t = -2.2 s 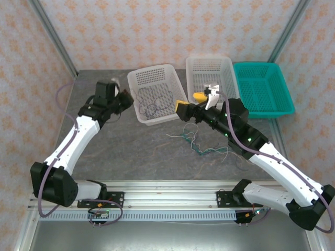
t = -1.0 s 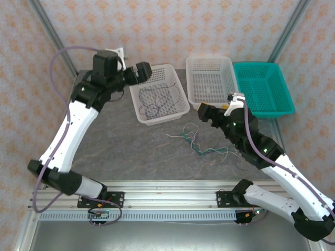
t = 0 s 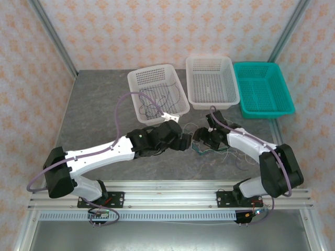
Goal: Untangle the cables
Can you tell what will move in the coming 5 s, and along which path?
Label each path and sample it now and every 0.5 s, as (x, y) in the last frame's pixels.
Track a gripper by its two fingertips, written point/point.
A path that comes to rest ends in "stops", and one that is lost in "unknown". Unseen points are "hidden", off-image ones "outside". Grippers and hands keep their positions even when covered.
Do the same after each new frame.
purple cable: (234, 156) (234, 156) (234, 156) (227, 146) (213, 136) (199, 132) (188, 143) (192, 145) (196, 147) (196, 146) (206, 131)
white cable: (197, 145) (197, 145) (199, 147) (196, 143) (189, 144) (172, 146) (180, 164) (183, 162) (187, 161) (189, 161) (201, 151)
white cable: (199, 140) (199, 140) (200, 141) (198, 138) (184, 141) (171, 143) (175, 162) (180, 159) (184, 156) (186, 157) (196, 147)
green cable bundle: (202, 146) (202, 146) (202, 149) (199, 141) (191, 139) (176, 142) (184, 163) (187, 162) (191, 161) (193, 162) (205, 151)
robot's left gripper: (169, 133)/(187, 137) (166, 132)/(184, 136) (162, 132)/(181, 135) (159, 130)/(178, 131) (150, 128)/(168, 126) (142, 131)/(159, 128) (160, 133)/(177, 132) (191, 124)/(206, 131) (190, 123)/(202, 133) (199, 130)/(199, 130) (193, 93)/(193, 93)
robot's right gripper: (196, 138)/(206, 144) (223, 137)/(233, 151) (225, 153)/(228, 155) (218, 115)/(219, 115) (190, 114)/(190, 113) (180, 122)/(181, 122) (208, 141)/(208, 141) (213, 147)/(213, 147) (216, 147)/(216, 147) (220, 150)/(220, 150) (232, 146)/(232, 146)

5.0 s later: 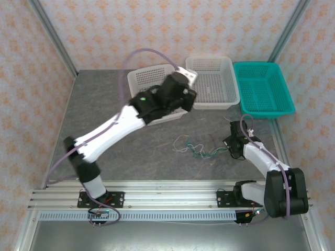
purple cable: (206, 131) (141, 106) hidden hidden hidden (129, 46) (136, 57) (149, 75) (162, 93) (159, 94) (158, 94)
white cable: (201, 151) (209, 140) (209, 139) (206, 139) stops
white cable: (196, 147) (204, 135) stops
green cable bundle: (205, 151) (211, 140) (213, 139) (210, 137) stops
robot's left gripper: (192, 93)/(192, 93) (122, 85)/(122, 85) (71, 88)/(71, 88) (80, 77)/(80, 77) (73, 29)/(73, 29) outside (123, 1)/(123, 1) (148, 59)/(148, 59) (146, 77)/(165, 75) (157, 89)/(176, 91) (166, 123)/(185, 127)
robot's right gripper: (232, 146)/(232, 146) (238, 142)/(238, 142) (240, 141)/(240, 141) (230, 128)/(235, 138) (234, 115)/(241, 132) (231, 121)/(237, 137) (230, 121)/(235, 138) (231, 121)/(236, 137) (233, 122)/(240, 139) (221, 121)/(233, 133) (229, 122)/(246, 130)

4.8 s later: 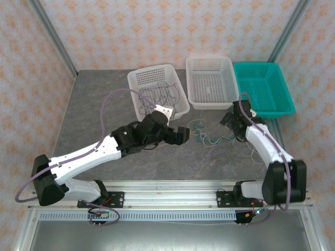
white cable: (247, 145) (247, 145) (247, 145) (247, 145) (247, 145) (248, 144) (247, 106) (230, 77) hidden hidden hidden
robot's left gripper: (169, 125)/(187, 130) (162, 122)/(181, 126) (158, 121)/(178, 124) (158, 121)/(178, 124) (156, 122)/(176, 125) (154, 120)/(174, 123) (154, 122)/(174, 124) (164, 127)/(180, 135) (154, 126)/(171, 134) (148, 127)/(164, 134) (144, 128)/(161, 133)
robot's right gripper: (227, 122)/(243, 133) (230, 124)/(242, 125) (229, 128)/(236, 128) (231, 126)/(241, 127) (231, 126)/(234, 126) (237, 122)/(237, 122) (251, 82)/(251, 82) (257, 27)/(257, 27) (228, 28)/(231, 30) (213, 39)/(223, 48) (197, 109)/(211, 109)

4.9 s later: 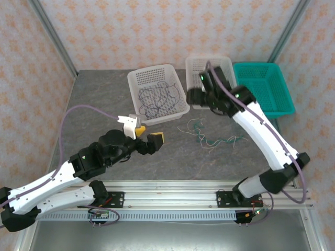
white cable: (207, 139) (207, 139) (206, 136) (200, 132) (189, 130) (186, 131) (186, 128) (158, 131) (125, 136) (136, 138) (148, 139)
white cable: (210, 136) (210, 136) (209, 137) (202, 136) (193, 135) (191, 136) (204, 133) (220, 135) stops
green cable bundle: (215, 138) (215, 138) (213, 138) (206, 134) (196, 131) (193, 132) (208, 132) (226, 135) stops
robot's left gripper: (145, 128)/(162, 133) (143, 130)/(160, 134) (142, 131)/(159, 135) (138, 136)/(156, 133) (160, 129)/(174, 123) (173, 123)/(174, 122) (172, 107)/(173, 107) (140, 96)/(140, 96) (129, 101)/(129, 101) (135, 106)/(135, 106) (137, 107)/(137, 106)
robot's right gripper: (191, 95)/(205, 96) (197, 133)/(210, 133) (196, 138)/(201, 137) (198, 139)/(198, 139) (190, 136)/(190, 136) (187, 135)/(187, 135) (203, 138)/(205, 138) (213, 142)/(217, 143) (189, 125)/(202, 126) (162, 138)/(169, 127) (145, 133)/(145, 133)

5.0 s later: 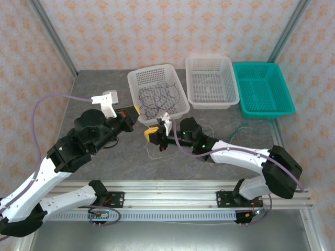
white cable: (148, 139) (184, 69) (203, 37) hidden (207, 88) stops
white cable: (220, 135) (218, 136) (218, 136) (218, 136) (218, 136) (211, 133) (204, 130) (197, 127) (182, 132) (176, 134) (167, 135)
green cable bundle: (224, 137) (223, 137) (223, 137) (223, 137) (223, 137) (216, 134) (209, 131) (202, 128) (189, 129) (184, 131) hidden
robot's left gripper: (137, 107)/(137, 106) (123, 111)/(136, 108) (117, 117)/(130, 114) (114, 120)/(127, 117) (131, 128)/(145, 126) (136, 131)/(149, 128) (136, 131)/(149, 128) (139, 133)/(152, 128) (160, 133)/(169, 129) (168, 133)/(168, 133) (153, 134)/(153, 134)
robot's right gripper: (145, 133)/(145, 133) (180, 81)/(180, 81) (207, 49)/(207, 49) (200, 77)/(211, 81) (205, 95)/(222, 102) (205, 133)/(222, 141) (203, 139)/(211, 141) (199, 134)/(200, 134) (183, 142)/(184, 142) (184, 139)/(186, 139) (212, 146)/(217, 148)

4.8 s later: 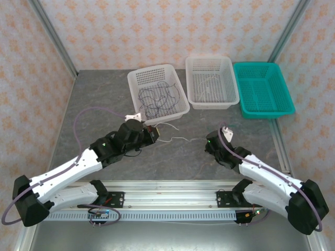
white cable: (174, 134) (156, 137) (151, 138) (151, 138) (151, 138) (149, 137) (161, 118) (189, 67) hidden (206, 85) (206, 85)
green cable bundle: hidden (233, 140) (208, 142) (189, 158) (193, 154) hidden hidden (194, 155) stops
robot's left gripper: (158, 131)/(158, 131) (142, 133)/(142, 133) (138, 130)/(138, 130) (138, 131)/(138, 131) (138, 132)/(139, 132) (138, 132)/(139, 132) (129, 133)/(142, 129) (117, 135)/(131, 130) (118, 137)/(134, 134) (133, 140)/(150, 140) (149, 140)/(164, 139)
robot's right gripper: (210, 143)/(213, 144) (212, 142)/(222, 147) (185, 136)/(199, 132) (172, 152)/(187, 147) (172, 144)/(185, 135) (147, 152)/(150, 145) (156, 122)/(156, 122) (199, 51)/(199, 51) (202, 57)/(204, 58) (194, 64)/(209, 69) (192, 114)/(209, 115)

